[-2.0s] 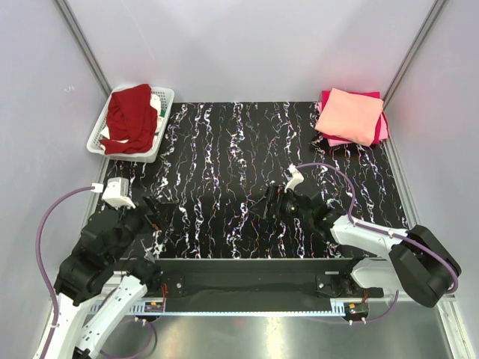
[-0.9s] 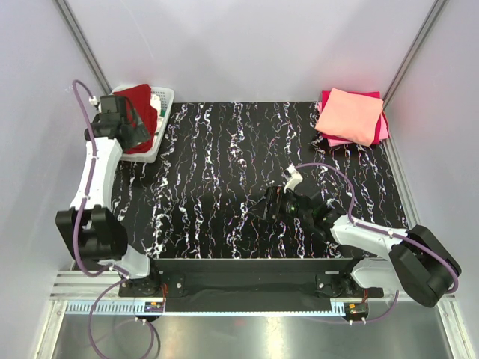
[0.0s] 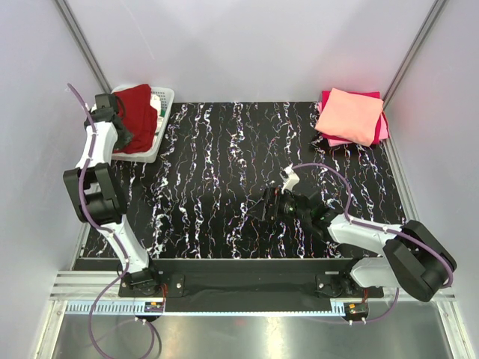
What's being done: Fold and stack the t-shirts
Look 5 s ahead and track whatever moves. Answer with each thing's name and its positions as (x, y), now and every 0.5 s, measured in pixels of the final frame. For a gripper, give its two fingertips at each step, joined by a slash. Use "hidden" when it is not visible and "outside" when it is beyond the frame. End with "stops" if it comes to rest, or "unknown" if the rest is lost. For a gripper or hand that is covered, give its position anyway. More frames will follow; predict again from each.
dark red t-shirt: (131, 120) (148, 114) (234, 160) (265, 176) stops
cream white t-shirt: (135, 124) (142, 131) (185, 173) (201, 188) (199, 184) (179, 155) (134, 117) (128, 122) stops
robot's left gripper: (125, 147)/(125, 147) (158, 100)/(158, 100) (166, 140)/(195, 138) (176, 183)/(201, 182) (191, 189)/(191, 189) (136, 89)/(136, 88) (102, 82)/(125, 67) (134, 120)/(160, 112) (159, 138)/(182, 135) (164, 125)/(180, 123) (167, 126)/(171, 125)
robot's right gripper: (249, 213)/(265, 212) (260, 207)/(276, 205) (274, 204)/(291, 206) (262, 197)/(281, 199) (267, 201)/(286, 202) (266, 200)/(284, 202) (264, 200)/(282, 201) (263, 202)/(281, 203) (263, 203)/(281, 204) (261, 207)/(279, 207) (260, 206)/(278, 207)

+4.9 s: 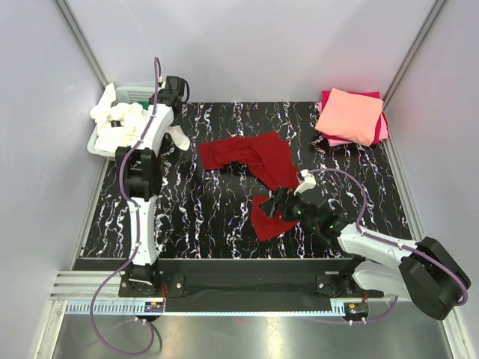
cream white t-shirt: (126, 125) (125, 125) (131, 124) (131, 125) (131, 124) (127, 116) (126, 129) (114, 131) (116, 132) stops
robot's left gripper: (167, 126)/(172, 125) (165, 125)/(165, 125) (132, 116)/(154, 109) (147, 129)/(161, 123) (154, 127)/(154, 127) (115, 83)/(115, 83) (88, 96)/(113, 80) (146, 95)/(175, 106) (135, 80)/(156, 96) (133, 83)/(152, 97) (147, 104)/(176, 105)
robot's right gripper: (260, 206)/(278, 207) (260, 207)/(278, 207) (260, 207)/(278, 207) (260, 207)/(278, 207) (260, 207)/(278, 207) (260, 207)/(278, 207) (257, 207)/(275, 207) (257, 207)/(275, 207) (255, 207)/(273, 207) (253, 208)/(270, 207) (277, 196)/(298, 203)

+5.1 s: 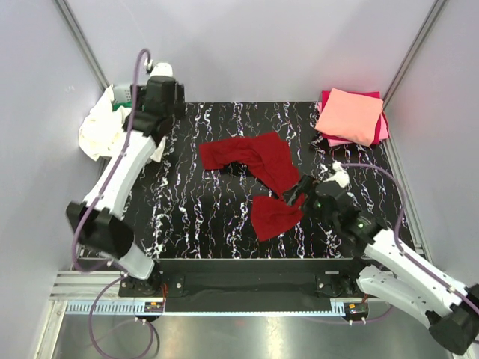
dark red t-shirt: (265, 176) (265, 176) (265, 176) (264, 179) (254, 185) (249, 188) (249, 187) (247, 182) (245, 178) stops
robot's left gripper: (145, 112)/(174, 111) (174, 183)/(199, 181) (168, 190)/(193, 188) (167, 189)/(193, 187) (168, 189)/(193, 186) (185, 200)/(208, 197) (203, 208)/(225, 206) (187, 187)/(213, 188) (175, 202)/(200, 204) stops
robot's right gripper: (284, 195)/(305, 204) (292, 190)/(313, 197) (279, 192)/(293, 196) (277, 186)/(277, 186) (269, 221)/(285, 218) (276, 235)/(293, 235) (265, 228)/(266, 228) (260, 176)/(269, 177) (277, 194)/(294, 195) (268, 228)/(283, 228) (256, 222)/(270, 222)

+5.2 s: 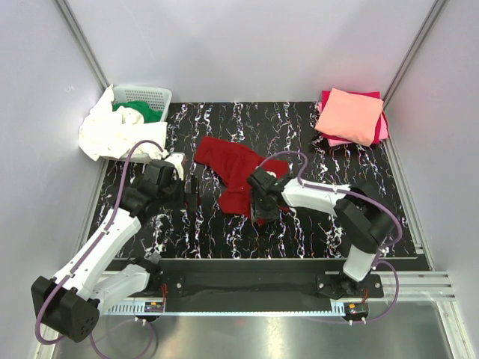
dark red t-shirt: (245, 177) (245, 177) (253, 176) (266, 187) (266, 189) (266, 189) (266, 189) (265, 189) (267, 184) (287, 169) (270, 186)
robot's left gripper: (176, 200)/(201, 203) (174, 200)/(199, 202) (173, 199)/(198, 201) (190, 200)/(212, 197) (233, 163)/(252, 163) (247, 158)/(264, 158) (252, 157)/(263, 157) (255, 158)/(259, 158) (245, 143)/(245, 143) (173, 110)/(173, 110) (99, 154)/(99, 154)
robot's right gripper: (254, 221)/(266, 221) (260, 220)/(260, 220) (329, 181)/(329, 181) (340, 207)/(340, 207) (306, 228)/(306, 228) (297, 223)/(297, 223) (297, 223)/(297, 223) (296, 223)/(296, 223) (303, 220)/(303, 220) (386, 169)/(386, 169) (448, 172)/(448, 172)

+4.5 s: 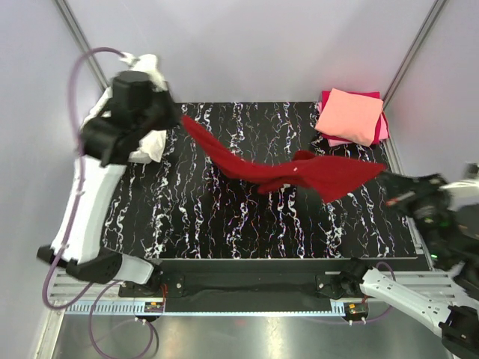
dark red t-shirt: (288, 168) (271, 185) (254, 202) (246, 200) (241, 204) (241, 204) (242, 203) (250, 186) stops
robot's left gripper: (182, 113)/(182, 113) (99, 152)/(99, 152) (149, 130)/(149, 130) (159, 147)/(183, 140) (158, 180)/(183, 173) (170, 183)/(192, 175) (178, 164)/(198, 157) (181, 146)/(200, 139) (202, 138)/(227, 136) (289, 218)/(308, 233) (313, 241)/(325, 255)
robot's right gripper: (378, 171)/(378, 171) (447, 171)/(447, 171) (367, 108)/(367, 108) (294, 149)/(316, 152) (296, 125)/(319, 131) (272, 154)/(292, 159) (274, 132)/(293, 139) (285, 116)/(303, 125) (292, 104)/(312, 113) (341, 172)/(364, 188) (359, 183)/(380, 202)

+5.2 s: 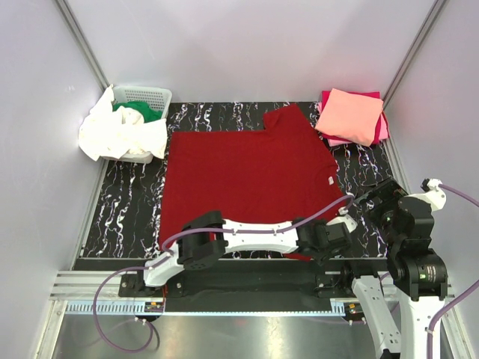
robot's left gripper: (312, 244)/(323, 255) (312, 244)/(321, 254) (317, 245)/(318, 245) (315, 248)/(315, 249) (282, 248)/(298, 261) (213, 201)/(232, 203) (207, 208)/(226, 209) (205, 215)/(223, 215) (193, 226)/(211, 224) (177, 234)/(197, 226) (173, 249)/(191, 239)
robot's right gripper: (359, 187)/(381, 206) (357, 188)/(379, 206) (358, 188)/(380, 207) (356, 188)/(377, 206) (329, 205)/(350, 222) (317, 234)/(331, 248) (299, 241)/(324, 249) (288, 257)/(311, 264) (292, 262)/(307, 267) (298, 259)/(298, 259) (298, 237)/(298, 237)

